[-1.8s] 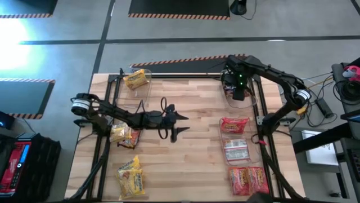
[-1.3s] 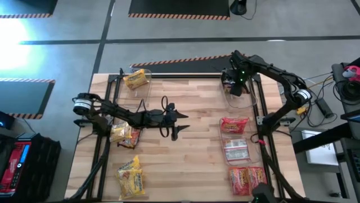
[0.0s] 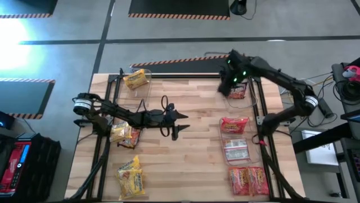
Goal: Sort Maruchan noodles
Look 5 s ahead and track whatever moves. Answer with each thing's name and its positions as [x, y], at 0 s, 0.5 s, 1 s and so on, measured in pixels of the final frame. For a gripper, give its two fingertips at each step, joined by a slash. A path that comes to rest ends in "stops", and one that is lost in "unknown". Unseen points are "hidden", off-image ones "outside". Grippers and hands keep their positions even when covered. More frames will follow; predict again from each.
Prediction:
yellow Maruchan noodle packet: [121, 133] [121, 133] [121, 133] [120, 133] [121, 133] [140, 140] [150, 142] [157, 143] [163, 145] [168, 146] [169, 139]
black and red noodle packet: [129, 137] [129, 137] [129, 137] [130, 137] [130, 139] [146, 145] [155, 147] [161, 149] [167, 151] [172, 154] [173, 150]
robot's left gripper: [188, 117]/[190, 124] [176, 126]/[178, 133] [145, 124]/[149, 130] [122, 122]/[127, 127] [126, 129]/[130, 134] [153, 133]/[155, 139] [155, 125]/[158, 131] [140, 130]/[144, 135] [160, 136]/[163, 142] [164, 135]/[167, 141] [165, 135]/[167, 141]
robot's right gripper: [218, 91]/[220, 89] [197, 129]/[197, 125] [192, 146]/[192, 142] [189, 148]/[189, 144] [189, 148]/[189, 144] [189, 148]/[190, 145] [190, 151]/[189, 148] [184, 146]/[184, 143] [173, 147]/[174, 144] [171, 159]/[171, 156] [175, 142]/[176, 139]

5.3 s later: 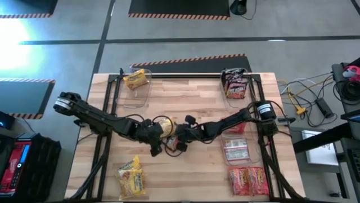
robot's left gripper: [160, 136]/[162, 142] [156, 133]/[160, 137] [153, 135]/[156, 138] [152, 136]/[156, 138] [152, 132]/[157, 134] [152, 131]/[157, 130] [156, 131]/[160, 129] [157, 133]/[161, 131] [159, 131]/[163, 129] [160, 129]/[163, 128] [161, 128]/[164, 129]

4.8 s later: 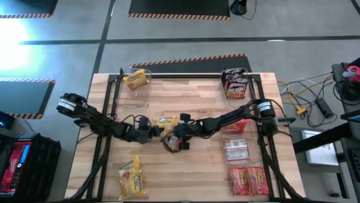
yellow Maruchan noodle packet: [166, 125] [168, 125] [172, 126] [174, 131] [175, 133] [175, 132] [175, 132] [180, 130] [183, 128] stops
robot's left gripper: [161, 129]/[164, 128] [162, 127]/[165, 129] [166, 125]/[168, 129] [170, 131]/[171, 136] [171, 131]/[171, 136] [171, 130]/[172, 135] [171, 129]/[172, 136] [170, 124]/[172, 133] [172, 125]/[173, 135] [181, 124]/[181, 134] [182, 121]/[183, 130]
robot's right gripper: [175, 132]/[175, 131] [179, 133]/[179, 128] [183, 131]/[183, 125] [183, 134]/[183, 127] [182, 132]/[182, 126] [181, 134]/[181, 128] [181, 133]/[181, 130] [184, 133]/[184, 129] [191, 130]/[190, 127] [189, 128]/[189, 125] [187, 129]/[186, 125]

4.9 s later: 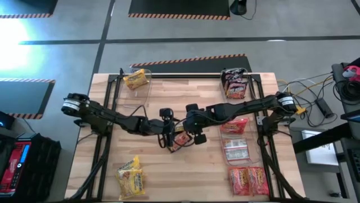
yellow Maruchan noodle packet: [182, 127] [181, 127] [173, 123] [158, 98] [145, 78] [140, 79] [139, 83] [138, 88] [135, 91] stops
robot's left gripper: [182, 121]/[183, 131] [182, 125]/[183, 130] [181, 117]/[181, 121] [161, 90]/[163, 93] [143, 79]/[146, 82] [135, 83]/[138, 85] [138, 86]/[140, 89] [136, 83]/[141, 87] [134, 80]/[139, 84] [131, 85]/[135, 90] [135, 86]/[136, 88]
robot's right gripper: [187, 128]/[186, 125] [187, 130]/[186, 125] [194, 126]/[194, 119] [198, 123]/[198, 116] [202, 123]/[201, 117] stops

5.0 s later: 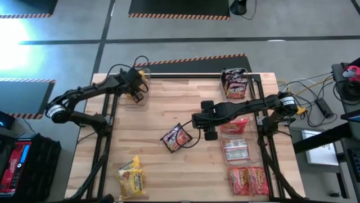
yellow Maruchan noodle packet: [135, 90] [135, 86] [136, 83] [137, 83] [137, 82] [136, 82] [138, 90] [137, 95] stops
robot's left gripper: [135, 86]/[136, 88] [138, 86]/[139, 88] [135, 75]/[137, 78] [136, 80]/[138, 82] [135, 79]/[137, 82] [133, 77]/[135, 81] [135, 66]/[137, 69] [152, 85]/[154, 88] [164, 114]/[165, 118] [166, 136]/[168, 140] [165, 135]/[168, 139]
robot's right gripper: [204, 125]/[203, 118] [204, 125]/[203, 118] [204, 125]/[203, 118] [203, 125]/[202, 118] [204, 128]/[202, 121] [204, 126]/[202, 120] [203, 124]/[202, 118] [197, 132]/[197, 125] [186, 148]/[186, 142] [180, 151]/[181, 145] [177, 151]/[179, 145]

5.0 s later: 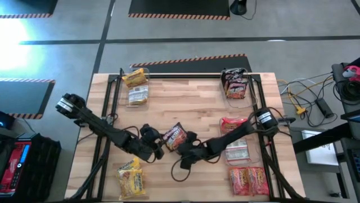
robot's left gripper: [165, 135]/[168, 139] [164, 133]/[167, 137] [163, 137]/[165, 142] [159, 133]/[161, 137] [162, 133]/[165, 137] [159, 132]/[162, 134] [158, 128]/[163, 130] [162, 129]/[167, 131] [169, 131]/[174, 133] [170, 132]/[173, 134] [172, 133]/[173, 134]
robot's right gripper: [177, 151]/[179, 145] [180, 151]/[181, 145] [178, 152]/[179, 145] [177, 141]/[180, 136] [183, 139]/[185, 134] [184, 138]/[186, 132] [184, 136]/[185, 131] [184, 138]/[184, 133] [184, 139]/[184, 134] [185, 139]/[185, 135] [188, 140]/[188, 136]

